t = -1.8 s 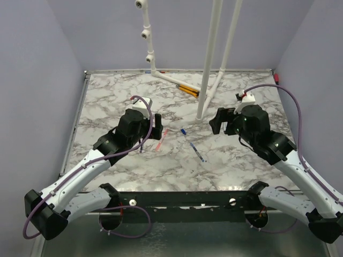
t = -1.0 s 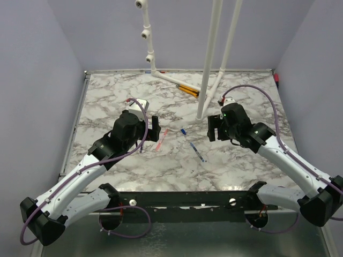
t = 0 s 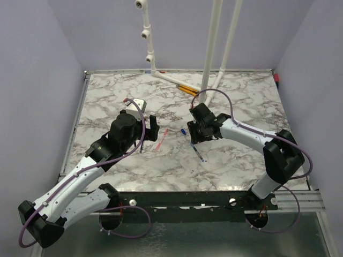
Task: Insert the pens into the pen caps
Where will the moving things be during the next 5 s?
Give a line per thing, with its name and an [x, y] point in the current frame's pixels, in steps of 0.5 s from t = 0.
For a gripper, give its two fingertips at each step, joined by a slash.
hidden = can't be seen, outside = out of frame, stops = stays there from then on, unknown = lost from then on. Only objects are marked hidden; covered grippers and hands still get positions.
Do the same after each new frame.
blue pen: [197, 152] [197, 152] [197, 152] [196, 152] [196, 150] [194, 147] [187, 143] [181, 142] [179, 142] [178, 143] [175, 140]
robot's left gripper: [140, 122]/[159, 126] [140, 122]/[158, 126] [140, 122]/[158, 126] [140, 122]/[158, 126] [144, 124]/[162, 129] [165, 133]/[177, 140] [179, 139]/[184, 144] [183, 141]/[185, 146] stops
robot's right gripper: [192, 142]/[200, 140] [191, 145]/[196, 144] [192, 146]/[195, 145] [193, 145]/[193, 145] [193, 138]/[193, 138] [191, 136]/[191, 136] [185, 132]/[185, 132] [179, 130]/[179, 130] [177, 132]/[177, 131] [176, 132]/[176, 132] [178, 132]/[181, 127]

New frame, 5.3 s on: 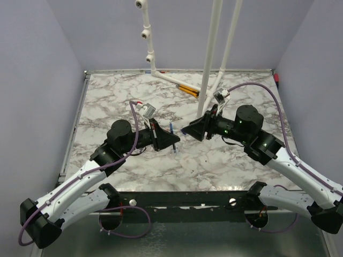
blue pen: [173, 138] [160, 136] [155, 137] [153, 137] [153, 137] [154, 137] [158, 140] [167, 142] [174, 147] [173, 151] [172, 152]
clear pen cap: [180, 148] [180, 148] [180, 148] hidden hidden hidden [181, 145] [186, 136] [184, 129] [175, 131] [172, 133]
robot's left gripper: [179, 138]/[180, 138] [164, 136]/[164, 136] [158, 137]/[159, 137] [158, 137]/[158, 137] [157, 137]/[158, 137] [158, 137]/[158, 137] [163, 140]/[163, 141] [174, 143]/[174, 144] [181, 149]/[181, 149] [180, 154]/[180, 154] [179, 155]/[179, 155]
robot's right gripper: [183, 129]/[189, 124] [184, 138]/[193, 135] [178, 142]/[186, 138] [177, 149]/[184, 145] [178, 149]/[182, 147] [180, 148]/[180, 148] [182, 139]/[182, 139] [188, 132]/[188, 132] [184, 122]/[184, 122] [173, 125]/[173, 125] [171, 127]/[171, 126]

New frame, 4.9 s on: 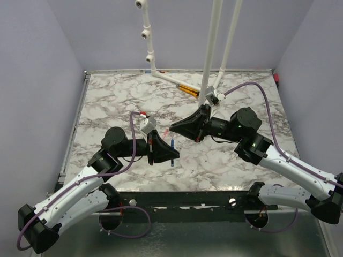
blue pen: [173, 152] [171, 153] [171, 153] [171, 154] [171, 154] [170, 152] [169, 150] [168, 148] [168, 147] [167, 148] [167, 150]
robot's left gripper: [179, 154]/[179, 155] [179, 155]/[179, 156] [179, 155]/[179, 156] [178, 155]/[178, 155] [178, 155]/[178, 156] [177, 153]/[177, 154] [176, 149]/[177, 150] [175, 147]/[175, 148] [174, 147]/[175, 148] stops
robot's right gripper: [171, 126]/[171, 126] [171, 127]/[171, 127] [170, 130]/[170, 130] [170, 134]/[170, 134] [170, 135]/[170, 135] [169, 143]/[171, 135] [172, 131]/[177, 121] [160, 130]/[167, 124] [160, 131]/[163, 128] [162, 130]/[162, 130] [163, 133]/[163, 133]

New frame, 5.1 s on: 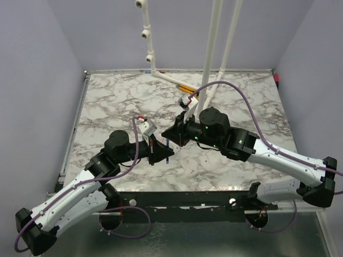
blue pen: [167, 150] [167, 151] [166, 151] [166, 151] [166, 149] [163, 142] [156, 131] hidden [129, 143] [128, 146] [128, 147]
clear pen cap: hidden hidden hidden hidden hidden [163, 130] [156, 121] hidden hidden hidden hidden
robot's left gripper: [173, 150]/[174, 150] [173, 151]/[173, 152] [172, 151]/[172, 152] [172, 151]/[172, 152] [173, 149]/[173, 150] [170, 144]/[171, 144] [153, 133]/[154, 133] [131, 131]/[132, 131] [129, 141]/[129, 141] [129, 146]/[129, 146] [126, 146]/[131, 145]
robot's right gripper: [163, 134]/[163, 134] [163, 135]/[164, 135] [164, 136]/[164, 136] [164, 135]/[164, 135] [162, 134]/[164, 132] [169, 127]/[179, 122] [178, 137]/[189, 132] [181, 147]/[191, 142] [179, 151]/[189, 146] stops

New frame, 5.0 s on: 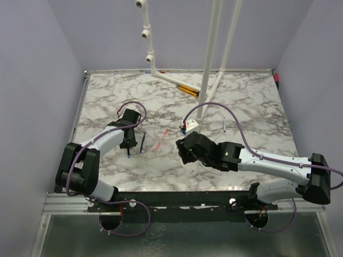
purple pen: [143, 142] [143, 142] [143, 142] [143, 142] [143, 142] [143, 142] [147, 139] [155, 134] [166, 137] [169, 140] [170, 141]
robot's left gripper: [127, 146]/[131, 146] [127, 138]/[134, 137] [134, 131]/[144, 130] [138, 137]/[147, 137] [140, 140]/[145, 141] [143, 140]/[143, 140] [144, 138]/[144, 138] [158, 131]/[158, 131] [168, 135]/[168, 135] [170, 139]/[170, 139] [171, 139]/[171, 139]
robot's right gripper: [180, 153]/[190, 147] [181, 153]/[192, 147] [182, 153]/[192, 147] [181, 153]/[192, 147] [181, 154]/[192, 148] [182, 154]/[192, 148] [183, 154]/[193, 148] [184, 150]/[194, 144] [174, 138]/[183, 133] [169, 132]/[178, 127] [168, 132]/[172, 129]

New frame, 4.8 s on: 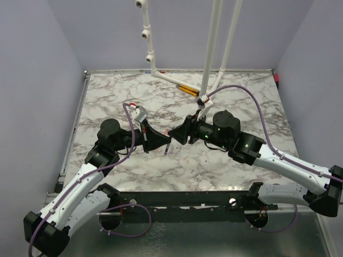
purple pen: [169, 141] [170, 141] [169, 142] [167, 142] [166, 141] [164, 140] [157, 137] [147, 134] [142, 133] [139, 132] [138, 132]
robot's left gripper: [171, 140]/[171, 140] [171, 140]/[171, 140] [171, 139]/[172, 141] [171, 139]/[173, 142] [172, 139]/[173, 141] [172, 140]/[172, 141] [167, 137]/[167, 137] [153, 132]/[153, 132] [146, 130]/[147, 130] [143, 130]/[144, 130] [142, 129]/[142, 129]
robot's right gripper: [168, 132]/[175, 129] [168, 131]/[171, 130] [169, 130]/[169, 130] [167, 131]/[167, 131] [166, 129]/[166, 129] [164, 130]/[166, 128] [169, 131]/[176, 127] [171, 139]/[178, 135] [160, 139]/[168, 134] [149, 137]/[157, 131] [152, 138]/[159, 134]

